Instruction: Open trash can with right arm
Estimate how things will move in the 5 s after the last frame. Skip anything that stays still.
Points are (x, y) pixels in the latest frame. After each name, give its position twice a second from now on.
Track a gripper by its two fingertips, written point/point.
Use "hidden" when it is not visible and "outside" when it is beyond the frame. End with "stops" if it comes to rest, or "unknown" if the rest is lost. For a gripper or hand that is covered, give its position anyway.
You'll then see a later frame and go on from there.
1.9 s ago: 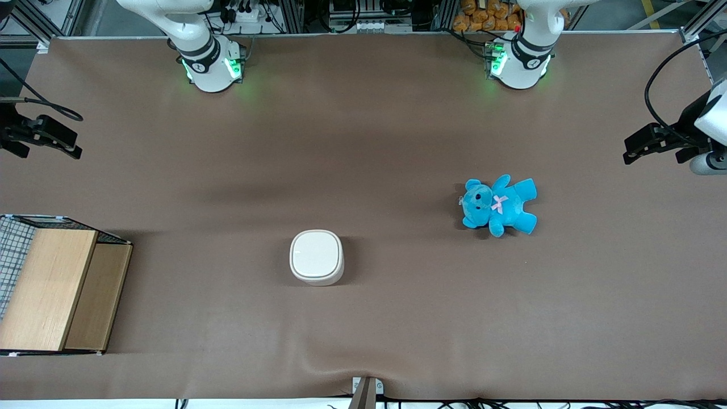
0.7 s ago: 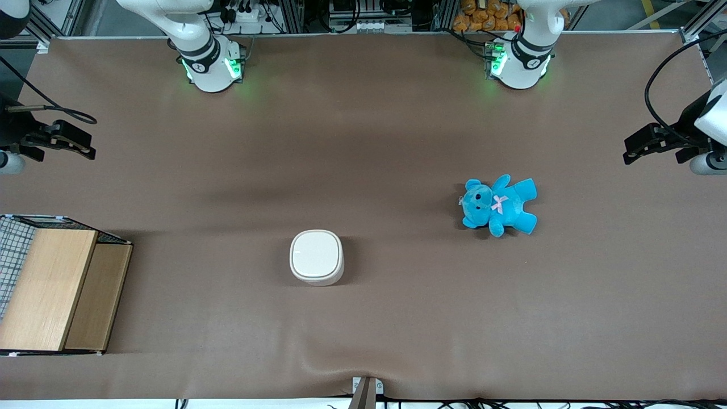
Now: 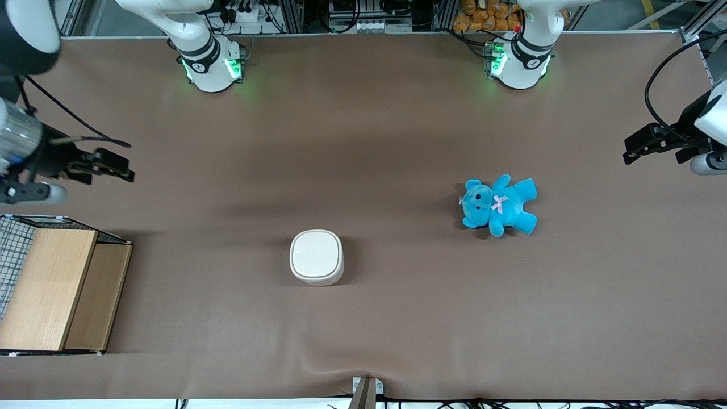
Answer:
gripper: (92, 178)/(132, 176) (164, 200)/(188, 199) (226, 227)/(226, 227) (272, 237)/(272, 237) (292, 243)/(292, 243) (293, 251)/(293, 251) stops

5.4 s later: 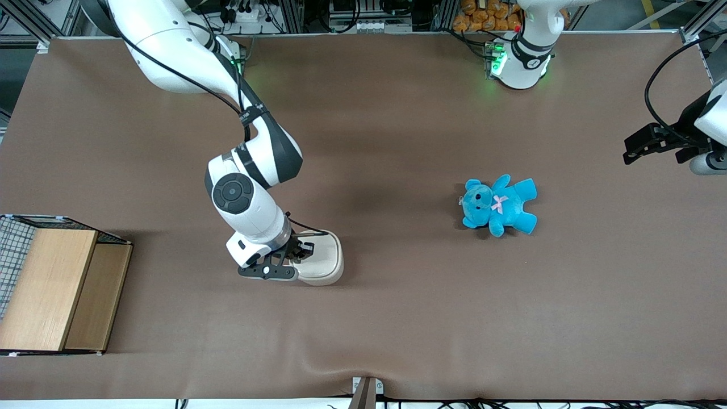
gripper: (296, 255)/(297, 255) (295, 253)/(295, 253) (316, 246)/(316, 246) (327, 237)/(335, 239) (304, 220)/(327, 229) (234, 201)/(268, 213) (150, 190)/(189, 197) (98, 146)/(143, 152) (69, 118)/(115, 124) (51, 130)/(101, 136) (49, 131)/(99, 137)

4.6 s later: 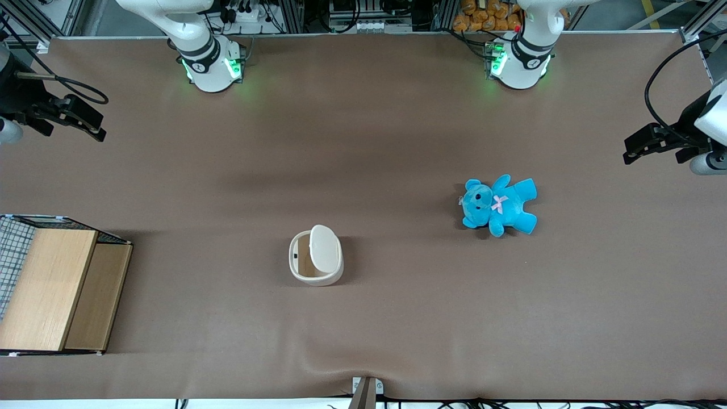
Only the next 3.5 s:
gripper: (51, 130)/(101, 136) (47, 131)/(97, 137) (32, 133)/(81, 140) (28, 134)/(77, 141) (28, 134)/(77, 141) (29, 135)/(78, 142) stops

